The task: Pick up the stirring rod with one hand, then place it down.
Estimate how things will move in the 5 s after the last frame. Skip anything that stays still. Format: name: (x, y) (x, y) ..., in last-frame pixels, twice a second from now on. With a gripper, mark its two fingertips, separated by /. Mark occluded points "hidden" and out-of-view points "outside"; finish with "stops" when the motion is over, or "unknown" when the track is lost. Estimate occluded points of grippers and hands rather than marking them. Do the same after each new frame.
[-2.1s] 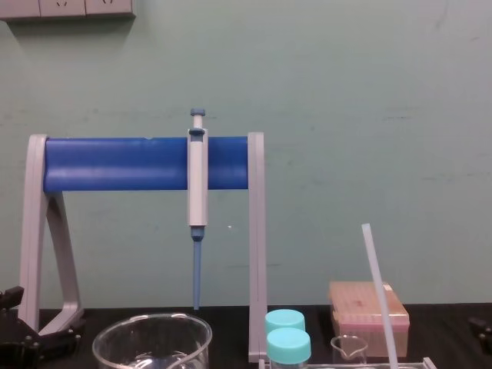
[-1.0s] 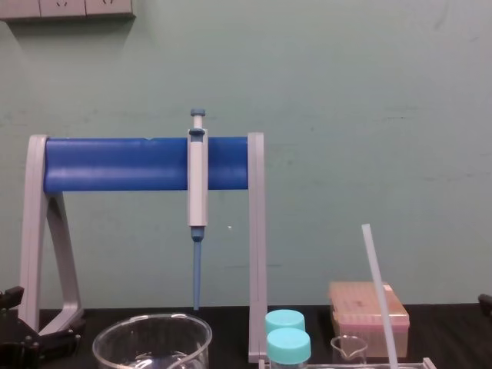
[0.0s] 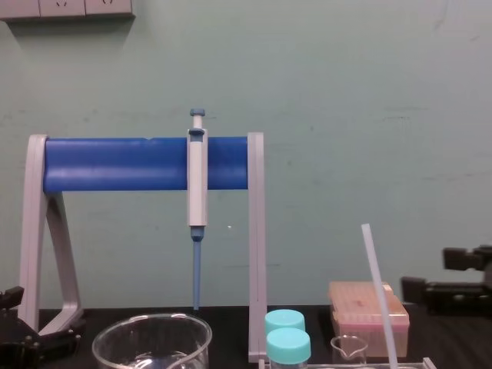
white stirring rod: (388, 334) (388, 334) (388, 334) (388, 334) (389, 333) (396, 324) (422, 272) (450, 195) (459, 166) stops
right black gripper: (404, 289)/(445, 258) (361, 298)/(404, 267) (346, 299)/(382, 274) (344, 294)/(368, 280) (351, 290)/(358, 285) (361, 279)/(367, 275) (390, 225)/(396, 221) (423, 152)/(429, 149) (431, 123)/(439, 120) stops

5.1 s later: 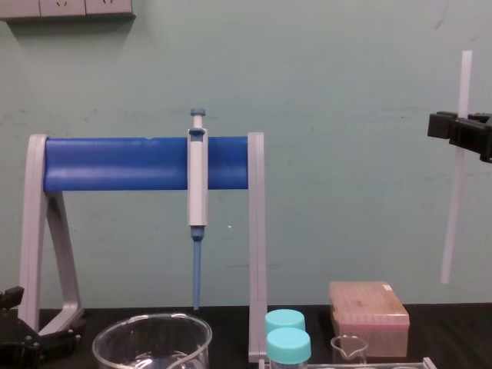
white stirring rod: (458, 168) (458, 168) (458, 168) (458, 168) (459, 165) (445, 184) (426, 222) (418, 268) (411, 293) (408, 317) (405, 329)
right black gripper: (430, 125)/(437, 122) (430, 125)/(437, 122) (430, 125)/(437, 122) (430, 125)/(437, 122) (432, 122)/(439, 119) (418, 139)/(425, 137) (398, 174)/(404, 172) (390, 218)/(396, 215) (384, 242)/(390, 239) (380, 268)/(386, 264) (373, 281)/(383, 276)

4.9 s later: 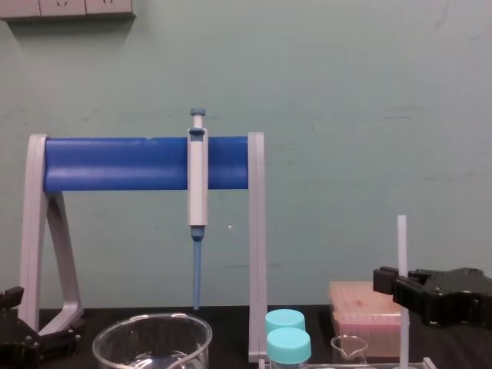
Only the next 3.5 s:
white stirring rod: (404, 329) (408, 329) (413, 329) (416, 335) (417, 347) stops
right black gripper: (376, 281)/(382, 277) (364, 284)/(387, 275) (358, 289)/(397, 272) (361, 291)/(405, 273) (404, 295)/(449, 282) (455, 277)/(490, 265) (490, 290)/(490, 275) (476, 311)/(490, 286)

